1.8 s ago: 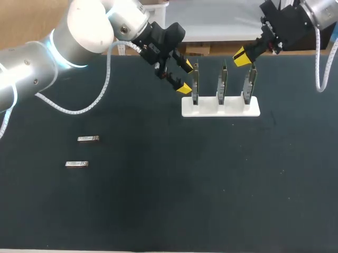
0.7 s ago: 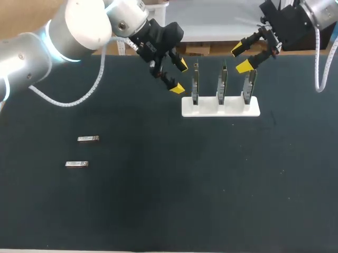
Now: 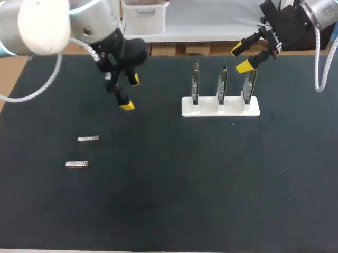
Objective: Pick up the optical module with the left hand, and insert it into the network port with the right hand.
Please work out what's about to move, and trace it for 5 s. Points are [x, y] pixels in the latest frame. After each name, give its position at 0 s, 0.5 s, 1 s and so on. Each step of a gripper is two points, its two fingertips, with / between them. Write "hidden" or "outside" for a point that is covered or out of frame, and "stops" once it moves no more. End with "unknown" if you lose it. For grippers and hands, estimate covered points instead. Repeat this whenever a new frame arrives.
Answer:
small silver optical module: [88, 139] [88, 139] [88, 139] [88, 139] [88, 139] [88, 139] [88, 139] [90, 139] [109, 105] [133, 62] [171, 38]
robot's left gripper: [136, 84]/[131, 107] [100, 105]/[96, 130] [87, 119]/[86, 146] [79, 129]/[78, 155] [79, 128]/[78, 154] [82, 127]/[80, 152] [84, 132]/[82, 153] [83, 140]/[82, 144] [99, 113]/[99, 117] [131, 61]/[131, 65] [169, 33]/[170, 37]

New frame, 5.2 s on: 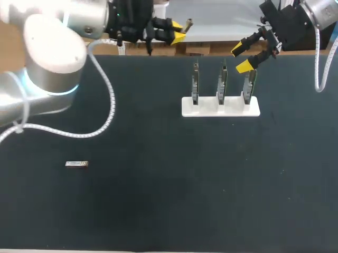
small silver optical module: [186, 28] [213, 30] [225, 37] [226, 41] [227, 43] [228, 46] [228, 48] stops
robot's left gripper: [184, 32]/[184, 36] [212, 34]/[212, 38] [224, 43]/[224, 46] [227, 47]/[227, 50] [229, 48]/[230, 51] [228, 52]/[228, 55] [228, 54]/[228, 57] [227, 55]/[227, 58] stops
robot's right gripper: [238, 69]/[233, 54] [238, 69]/[233, 54] [238, 69]/[233, 54] [238, 69]/[233, 54] [238, 69]/[233, 54] [238, 69]/[233, 54] [238, 69]/[233, 54] [238, 69]/[233, 54] [238, 69]/[233, 54] [238, 69]/[233, 54] [237, 59]/[233, 43]

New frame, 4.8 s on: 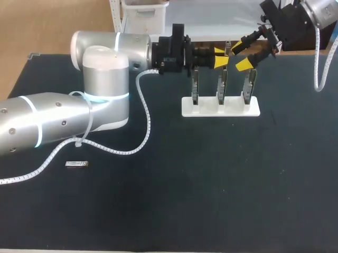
robot's left gripper: [227, 56]/[228, 59] [227, 56]/[228, 59] [227, 56]/[228, 59] [227, 56]/[228, 59] [227, 56]/[228, 59] [227, 56]/[227, 59] [227, 55]/[228, 61] [226, 49]/[228, 69] [220, 50]/[223, 72] [216, 59]/[218, 80] [217, 60]/[219, 82]
robot's right gripper: [237, 67]/[233, 52] [235, 52]/[231, 35] [230, 54]/[226, 37] [227, 54]/[224, 38] [226, 53]/[224, 40] [226, 48]/[225, 45] stops

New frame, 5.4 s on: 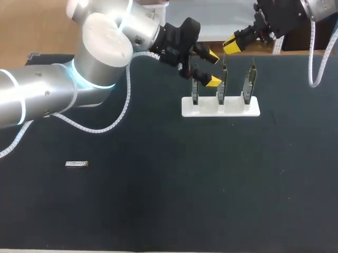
small silver optical module: [225, 52] [225, 52] [226, 52] [226, 52] [226, 52] [226, 52] [225, 56] [224, 55] [224, 55] [224, 57] [224, 60]
robot's right gripper: [225, 50]/[225, 47] [225, 50]/[225, 48] [226, 50]/[225, 47] [226, 50]/[225, 47] [226, 49]/[225, 47] [226, 50]/[226, 47] [225, 54]/[225, 51] [225, 54]/[224, 51] [224, 52]/[224, 49] [224, 55]/[223, 53] [223, 58]/[222, 56]

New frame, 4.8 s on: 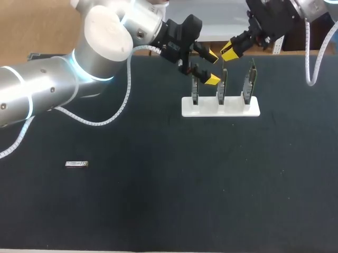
small silver optical module: [224, 59] [224, 61] [225, 62] [225, 62] [225, 63] [225, 65] [225, 68] [225, 70] stops
robot's right gripper: [223, 57]/[223, 54] [222, 59]/[221, 53] [229, 50]/[224, 33] [224, 47]/[222, 41] [222, 47]/[222, 47] [223, 52]/[223, 52] [222, 58]/[222, 58] [222, 59]/[222, 59] [223, 57]/[223, 57] [222, 61]/[222, 60] [222, 62]/[222, 62]

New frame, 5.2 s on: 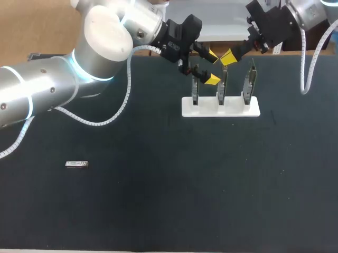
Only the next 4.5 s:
robot's right gripper: [222, 62]/[222, 62] [229, 44]/[229, 43] [259, 49]/[259, 49] [266, 57]/[266, 57] [264, 60]/[264, 59] [264, 59]/[264, 59] [264, 59]/[264, 59] [264, 59]/[264, 59] [265, 62]/[262, 57] [268, 67]/[260, 53]

